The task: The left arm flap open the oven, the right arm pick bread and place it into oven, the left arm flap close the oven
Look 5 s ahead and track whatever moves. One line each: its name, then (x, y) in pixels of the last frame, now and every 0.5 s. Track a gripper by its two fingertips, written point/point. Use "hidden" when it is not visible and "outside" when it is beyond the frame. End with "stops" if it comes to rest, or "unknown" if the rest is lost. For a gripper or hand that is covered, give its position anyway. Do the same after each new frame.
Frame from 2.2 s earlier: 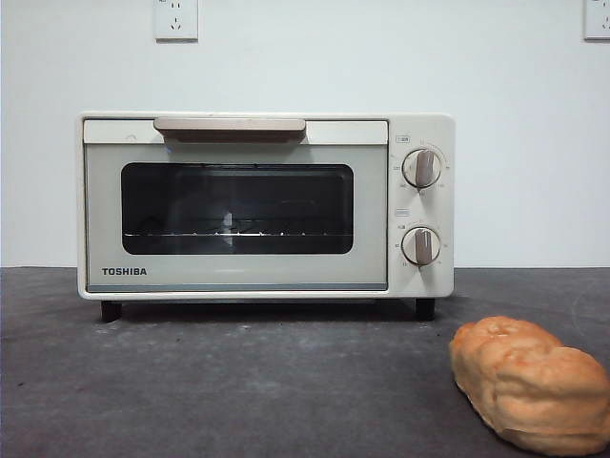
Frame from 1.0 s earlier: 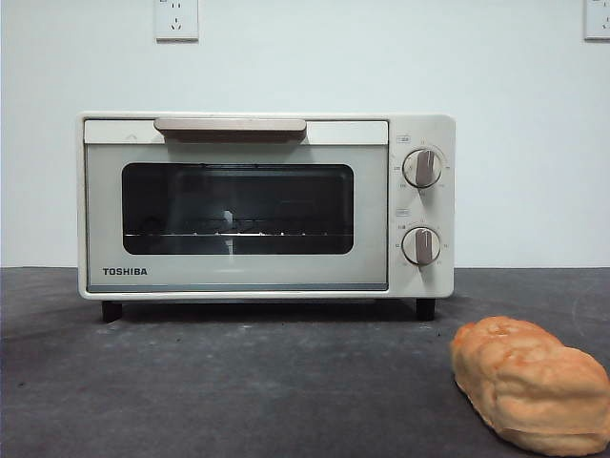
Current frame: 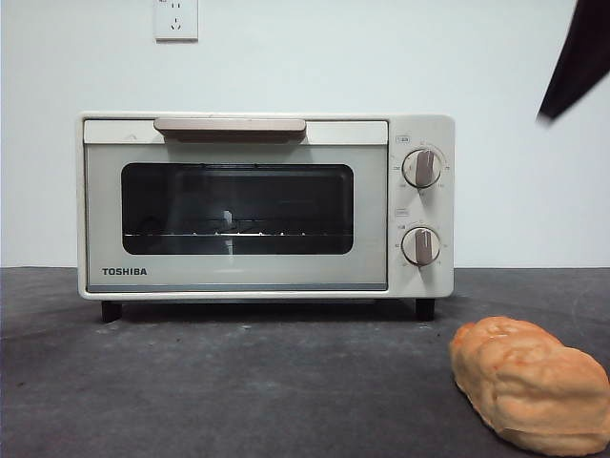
golden bread loaf: (530, 385) (530, 385) (527, 369) (518, 300) (505, 120) (511, 69) (516, 63) (516, 63) (515, 63) (514, 63) (474, 73)
oven door with glass window: (235, 205) (235, 205) (235, 205) (235, 205) (235, 205) (235, 205) (235, 205) (235, 205) (231, 210) (221, 233) (227, 313)
left gripper: outside outside outside outside (109, 43)/(115, 35) (183, 81)/(189, 72) (207, 106)/(214, 99) (221, 121)/(228, 115) (230, 138)/(238, 131) (209, 201)/(220, 194) (174, 182)/(187, 176)
right gripper: (543, 119)/(608, 134) (447, 304)/(558, 319) (443, 341)/(536, 337) (450, 297)/(526, 285) (438, 127)/(526, 112) (443, 79)/(531, 61) (448, 73)/(536, 53) (448, 73)/(536, 53) (448, 72)/(535, 53) (446, 71)/(533, 53) (411, 79)/(494, 68)

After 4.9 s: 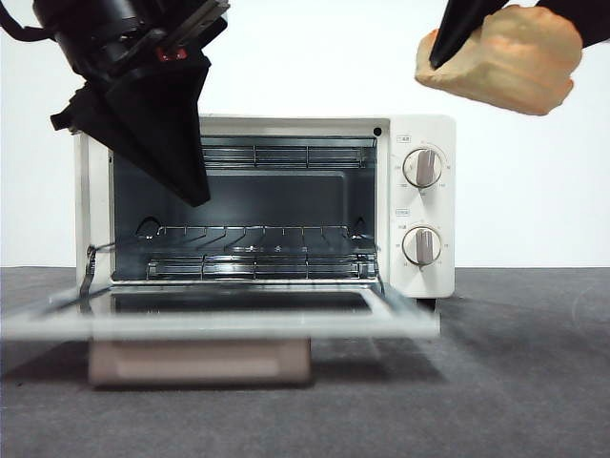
golden bread loaf: (501, 59) (370, 129) (280, 191) (290, 210) (292, 222) (292, 222) (292, 222) (292, 222) (292, 222) (296, 215) (298, 211)
oven door with glass window: (227, 313) (227, 311) (227, 311) (227, 311) (227, 311) (227, 311) (227, 311) (227, 311) (227, 310) (228, 285) (233, 238)
left gripper: (194, 205)/(208, 198) (96, 94)/(108, 89) (1, 90)/(8, 85) outside outside outside (35, 221)/(45, 212) (12, 299)/(22, 290) (26, 341)/(37, 333) (49, 326)/(58, 316) (76, 278)/(82, 269)
right gripper: (434, 67)/(519, 52) (322, 128)/(394, 128) (248, 187)/(308, 185) (264, 198)/(322, 208) (254, 174)/(332, 191) (298, 67)/(382, 88) (382, 0)/(468, 19) (415, 0)/(502, 17) stops

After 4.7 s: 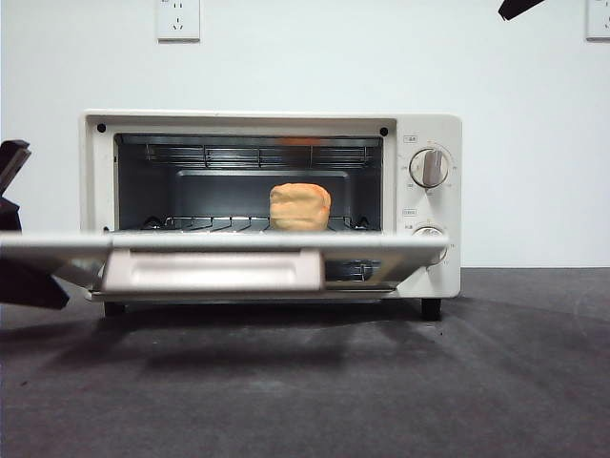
oven door with glass window: (229, 264) (236, 222) (238, 205) stops
left gripper: (60, 308)/(68, 299) (86, 259)/(92, 250) (84, 213)/(89, 205) (44, 138)/(51, 130) outside outside outside outside outside outside outside
right gripper: (415, 0)/(502, 17) (415, 0)/(502, 17) (415, 0)/(502, 18) (389, 10)/(471, 42) (356, 3)/(435, 47) (353, 1)/(431, 42) (334, 0)/(402, 26) (327, 0)/(391, 17) stops

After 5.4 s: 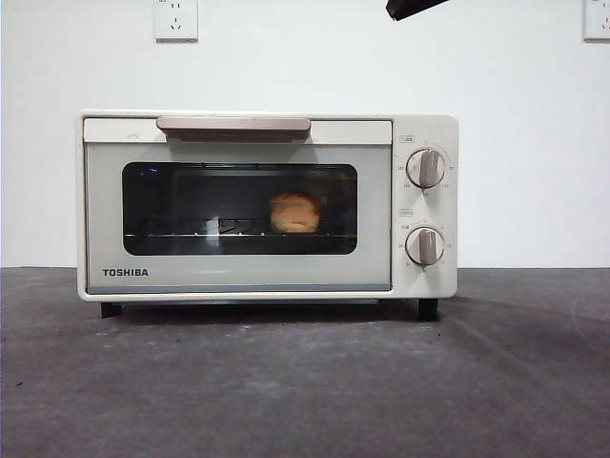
right gripper: (326, 0)/(391, 16) (326, 0)/(391, 16) (331, 0)/(397, 13) (387, 0)/(456, 3) outside outside outside outside outside outside outside

